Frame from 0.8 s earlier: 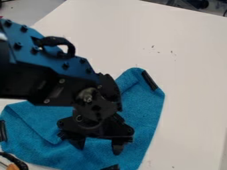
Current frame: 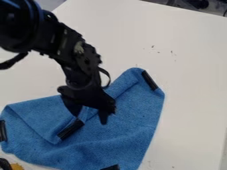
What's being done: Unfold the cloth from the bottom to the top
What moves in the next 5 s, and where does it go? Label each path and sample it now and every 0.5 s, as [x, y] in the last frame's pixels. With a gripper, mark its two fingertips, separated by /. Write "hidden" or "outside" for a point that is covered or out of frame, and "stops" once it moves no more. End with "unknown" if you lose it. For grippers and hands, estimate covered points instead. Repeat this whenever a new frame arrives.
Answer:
blue cloth: [92, 126] [92, 126] [92, 126] [92, 126] [92, 125] [89, 121] [84, 114] [83, 113] [82, 112] [82, 112] [80, 110]
black robot gripper: [76, 116]/[104, 124] [76, 121]/[98, 128] [78, 125]/[91, 130] [81, 128]/[86, 129] [81, 116]/[85, 117] [76, 85]/[80, 86] [67, 65]/[71, 66] [67, 64]/[71, 65] [68, 62]/[72, 63] [67, 58]/[74, 62] [63, 50]/[76, 58]

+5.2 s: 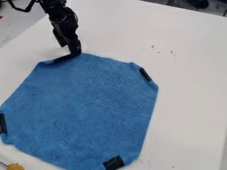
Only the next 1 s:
blue cloth: [79, 109] [78, 104] [78, 104]
black robot gripper: [63, 47]/[76, 56] [61, 39]/[74, 50] [58, 31]/[71, 43]

